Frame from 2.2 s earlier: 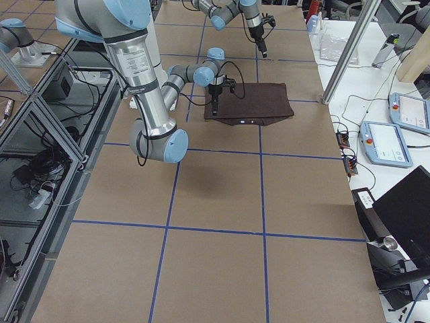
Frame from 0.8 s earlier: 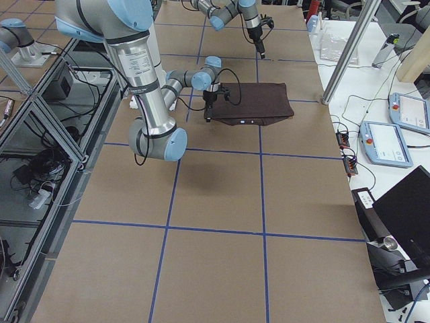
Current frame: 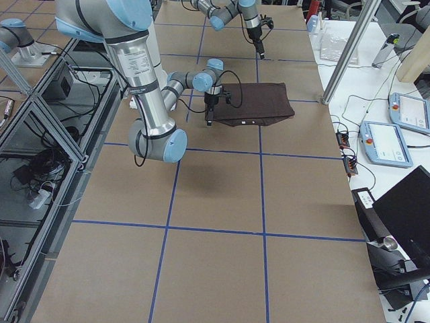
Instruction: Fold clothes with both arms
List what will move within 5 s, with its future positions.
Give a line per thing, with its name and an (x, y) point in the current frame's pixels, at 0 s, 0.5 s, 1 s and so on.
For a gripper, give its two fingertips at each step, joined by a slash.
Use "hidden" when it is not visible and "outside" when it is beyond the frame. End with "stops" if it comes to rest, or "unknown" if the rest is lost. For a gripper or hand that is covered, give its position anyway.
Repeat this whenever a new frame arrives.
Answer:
robot's right gripper: (208, 117)/(209, 125) (212, 120)/(212, 128) (213, 126)/(214, 135) (218, 119)/(219, 128) (229, 106)/(232, 115) (230, 112)/(232, 121) (227, 114)/(229, 124) (228, 118)/(229, 127) (230, 128)/(231, 138) (238, 118)/(240, 128) (255, 111)/(257, 121)

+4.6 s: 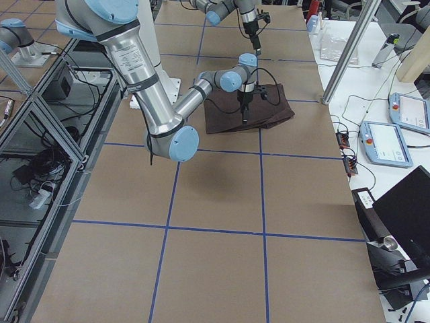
robot's right gripper: (242, 114)/(244, 124) (257, 112)/(260, 122) (257, 120)/(260, 130) (255, 119)/(258, 129) (255, 120)/(258, 130) (261, 125)/(264, 135) (273, 133)/(278, 144) (273, 117)/(279, 128) (266, 114)/(271, 124) (271, 116)/(277, 125) (278, 120)/(284, 129)

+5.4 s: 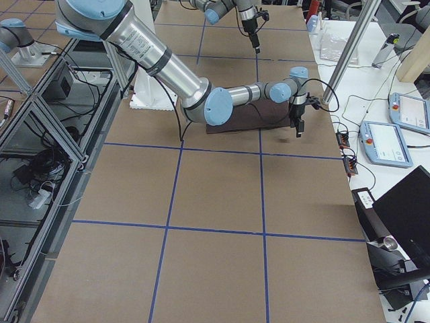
robot's left gripper: (255, 49)/(258, 54) (242, 56)/(246, 62) (212, 74)/(218, 79) (201, 84)/(207, 90) (201, 88)/(208, 94) (199, 89)/(204, 95) (200, 91)/(203, 95) (202, 92)/(204, 94) (205, 91)/(205, 92) (204, 84)/(204, 85) (203, 82)/(204, 82)
robot's right gripper: (292, 128)/(298, 137) (288, 115)/(293, 126) (265, 108)/(268, 121) (254, 106)/(255, 120) (254, 106)/(255, 120) (254, 106)/(255, 120) (254, 106)/(255, 120) (254, 106)/(254, 120) (253, 107)/(254, 120) (245, 107)/(243, 120) (224, 106)/(217, 118)

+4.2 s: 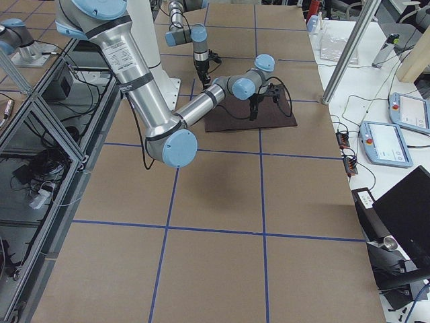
robot's left gripper: (205, 89)/(205, 89) (204, 83)/(204, 83) (203, 82)/(204, 82) (203, 82)/(203, 83) (203, 82)/(203, 83) (203, 82)/(203, 83) (203, 82)/(204, 83) (203, 82)/(204, 83) (203, 82)/(204, 83) (203, 82)/(203, 82) (199, 75)/(200, 75)
robot's right gripper: (251, 106)/(251, 120) (236, 106)/(232, 119) (218, 108)/(209, 119) (212, 116)/(202, 125) (210, 116)/(200, 125) (206, 117)/(197, 125) (206, 116)/(197, 124) (206, 117)/(198, 124) (205, 118)/(202, 121) (207, 115)/(207, 115) (206, 108)/(205, 108)

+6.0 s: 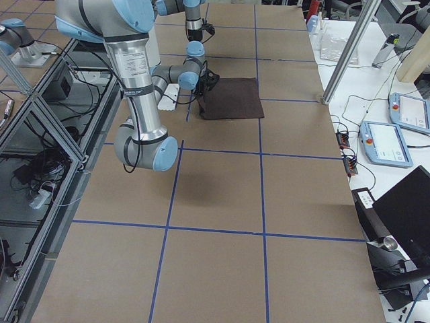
dark brown shirt: (228, 96) (234, 97) (240, 98) stops
robot's left gripper: (198, 63)/(198, 64) (223, 64)/(223, 65) (256, 71)/(257, 72) (269, 63)/(274, 68) (270, 46)/(273, 52) (271, 11)/(268, 20) outside outside outside stops
robot's right gripper: (201, 95)/(201, 95) (229, 93)/(228, 93) (256, 102)/(255, 103) (273, 107)/(268, 116) (288, 117)/(285, 131) (288, 155)/(291, 172) (254, 197)/(259, 220) (236, 199)/(240, 223) (236, 196)/(239, 219) (236, 193)/(238, 217) (229, 202)/(229, 226)

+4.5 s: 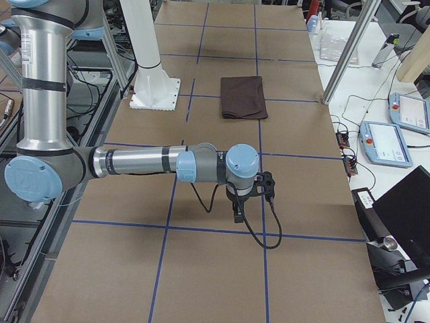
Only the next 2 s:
robot's right gripper: (236, 193)/(238, 217) (229, 201)/(230, 226) (226, 208)/(226, 232) stops

